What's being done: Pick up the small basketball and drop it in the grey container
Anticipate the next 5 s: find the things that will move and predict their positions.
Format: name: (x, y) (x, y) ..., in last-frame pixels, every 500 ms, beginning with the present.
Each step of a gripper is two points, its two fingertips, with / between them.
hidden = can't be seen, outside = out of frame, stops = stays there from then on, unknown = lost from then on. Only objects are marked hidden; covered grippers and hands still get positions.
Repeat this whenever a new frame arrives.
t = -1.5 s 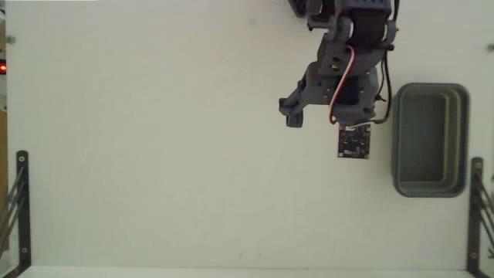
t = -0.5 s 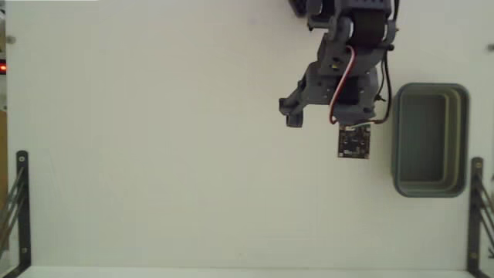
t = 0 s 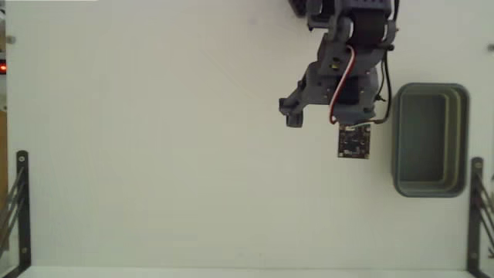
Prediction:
small orange basketball: hidden hidden hidden hidden (206, 71) (218, 69) (235, 66) (252, 63) (251, 63) (244, 63) (238, 63)

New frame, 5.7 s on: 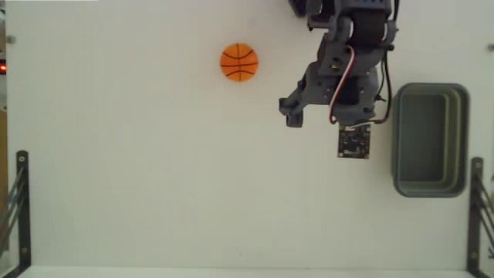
gripper: (333, 112)/(334, 50) (333, 112)/(334, 50) (333, 112)/(334, 50) (333, 112)/(334, 50) (333, 112)/(334, 50) (333, 112)/(334, 50) (329, 112)/(332, 50) (291, 103)/(314, 48) (256, 84)/(297, 40) (235, 63)/(286, 31) (230, 57)/(284, 28)

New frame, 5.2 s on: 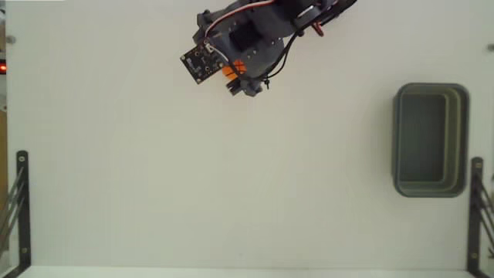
gripper: (230, 57)/(284, 28) (233, 56)/(287, 27) (233, 57)/(285, 29) (234, 58)/(285, 30) (239, 65)/(287, 33) stops

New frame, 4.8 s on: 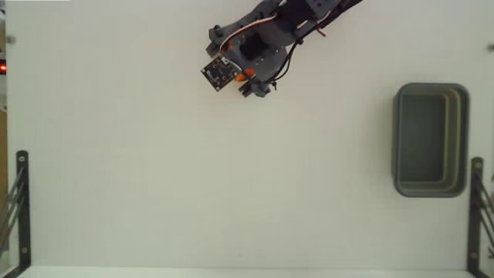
gripper: (241, 66)/(284, 37) (241, 66)/(282, 39) (241, 66)/(280, 40) (240, 67)/(278, 42) (240, 67)/(276, 43) stops

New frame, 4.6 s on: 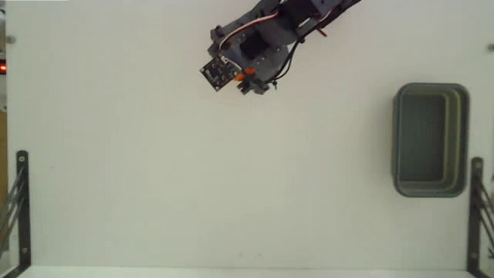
small orange basketball: (239, 62) (237, 61) (235, 61) (234, 62) (235, 65) (238, 69) (245, 78) (272, 119) (328, 145) (377, 146) (420, 145)
gripper: (240, 66)/(274, 44) (238, 66)/(273, 44) (237, 66)/(273, 42) (236, 66)/(273, 42) (235, 66)/(273, 41) (235, 66)/(273, 41) (247, 87)/(280, 54) (279, 123)/(299, 80) (334, 153)/(335, 103) (396, 159)/(379, 112) (440, 150)/(411, 107)

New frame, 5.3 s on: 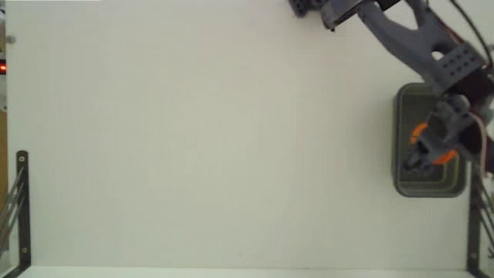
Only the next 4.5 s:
small orange basketball: (433, 143) (433, 143) (428, 136) (429, 121) (423, 116) (421, 114) (419, 113) (420, 112) (419, 112) hidden
gripper: (452, 147)/(420, 105) (452, 147)/(420, 105) (455, 145)/(410, 88) (455, 145)/(410, 88) (455, 145)/(410, 88) (455, 145)/(410, 88) (455, 145)/(410, 88) (455, 145)/(410, 88) (439, 146)/(399, 86) (409, 144)/(379, 80)

